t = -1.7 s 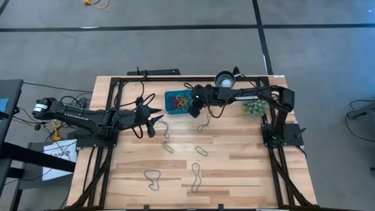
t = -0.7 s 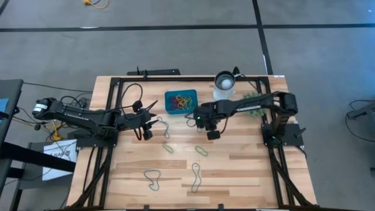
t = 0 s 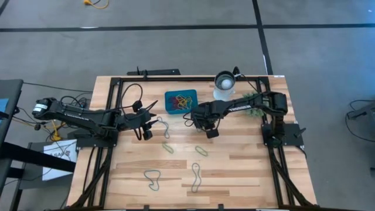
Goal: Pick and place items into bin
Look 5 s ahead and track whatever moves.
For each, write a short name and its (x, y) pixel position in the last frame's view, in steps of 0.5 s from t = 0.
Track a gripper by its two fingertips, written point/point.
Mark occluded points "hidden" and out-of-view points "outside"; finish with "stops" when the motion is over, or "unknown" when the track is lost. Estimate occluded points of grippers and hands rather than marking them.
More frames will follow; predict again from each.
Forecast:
gray rubber band: (203, 123) (203, 123) (203, 123) (195, 119) hidden hidden (183, 101) stops
robot's right gripper: (205, 125)/(204, 122) (206, 126)/(205, 124) (206, 125)/(206, 125) (200, 119)/(200, 119) (181, 86)/(181, 86) (183, 91)/(183, 91) (187, 96)/(187, 95) (189, 101)/(191, 98) (178, 118)/(179, 115) (176, 127)/(177, 123) (179, 130)/(180, 126)

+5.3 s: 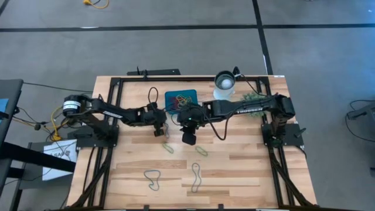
gray rubber band: (164, 128) (164, 128) (164, 128) (164, 128) (165, 127) (172, 111) (178, 105) (181, 104) stops
robot's left gripper: (163, 118)/(164, 122) (164, 122)/(165, 126) (165, 123)/(166, 127) (164, 126)/(164, 126) (163, 123)/(163, 123) (172, 105)/(172, 105) (179, 93)/(179, 93) (183, 94)/(183, 94) (184, 93)/(185, 97) (178, 100)/(179, 104) (159, 131)/(159, 135)
robot's right gripper: (181, 130)/(181, 126) (181, 130)/(181, 126) (182, 130)/(182, 126) (188, 131)/(189, 127) (205, 123)/(206, 120) (217, 116)/(217, 113) (214, 119)/(214, 116) (208, 124)/(208, 120) (201, 122)/(202, 119) stops

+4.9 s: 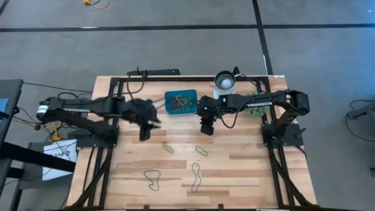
gray-green rubber band: (153, 179) (153, 179) (153, 179) (153, 179) (153, 179) (153, 179) hidden hidden (187, 103) stops
robot's left gripper: (161, 122)/(161, 126) (152, 157)/(152, 161) (153, 171)/(153, 175) (152, 170)/(152, 174) (150, 168)/(150, 172) (149, 170)/(149, 170) (162, 143)/(162, 143) (174, 106)/(174, 106) (187, 87)/(187, 87) (187, 95)/(187, 95) (186, 98)/(186, 98)
robot's right gripper: (200, 123)/(201, 120) (199, 126)/(200, 123) (199, 126)/(199, 123) (198, 127)/(199, 123) (198, 127)/(199, 124) (198, 127)/(198, 123) (197, 127)/(198, 124) (203, 147)/(203, 143) (202, 150)/(202, 146) (202, 146)/(202, 143) (202, 147)/(202, 143)

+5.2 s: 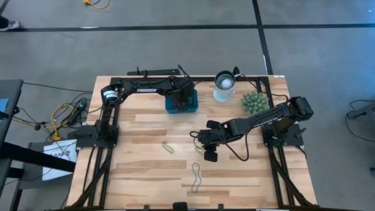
gray-green rubber band: (196, 178) (196, 178) (196, 178) (196, 178) (196, 178) (196, 178) (196, 178) (196, 174) (197, 155) (190, 127) (183, 105)
robot's left gripper: (186, 97)/(186, 98) (183, 88)/(183, 92) (161, 84)/(161, 89) (162, 114)/(162, 119) (166, 127)/(166, 132) (166, 127)/(166, 131) (165, 133)/(165, 137) stops
robot's right gripper: (202, 147)/(202, 143) (203, 147)/(203, 143) (201, 153)/(201, 149) (199, 164)/(199, 160) (198, 161)/(199, 157) (196, 165)/(197, 161) (197, 166)/(198, 162) (198, 165)/(198, 164) (191, 154)/(191, 154) (191, 102)/(191, 102) (193, 94)/(193, 94)

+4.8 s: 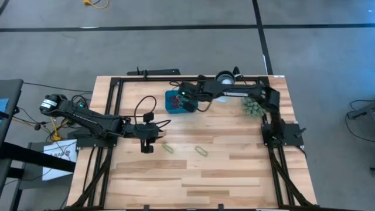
robot's left gripper: (163, 132)/(163, 136) (162, 132)/(162, 136) (162, 131)/(162, 136) (162, 132)/(162, 136) (163, 136)/(163, 140) (165, 143)/(165, 147) (166, 143)/(166, 147) (171, 147)/(171, 150) stops
robot's right gripper: (192, 93)/(192, 93) (194, 93)/(194, 93) (190, 93)/(190, 92) (188, 104)/(189, 100) (196, 110)/(198, 106) (195, 126)/(197, 122) (196, 137)/(197, 132) (201, 146)/(202, 142) stops

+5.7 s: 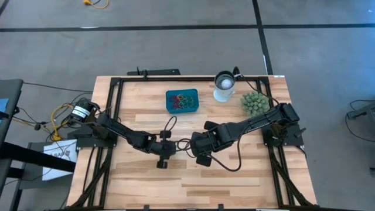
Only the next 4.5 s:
robot's left gripper: (174, 149)/(174, 153) (172, 150)/(172, 154) (173, 148)/(172, 152) (172, 150)/(172, 151) (179, 119)/(179, 119) (179, 100)/(179, 100) (179, 107)/(179, 107) (180, 104)/(180, 104) (180, 99)/(180, 103) (182, 95)/(183, 100)
robot's right gripper: (200, 147)/(201, 143) (200, 147)/(201, 143) (199, 148)/(200, 143) (199, 148)/(200, 143) (200, 151)/(201, 147) (202, 158)/(203, 154) (201, 158)/(203, 153) (203, 155)/(204, 151) stops

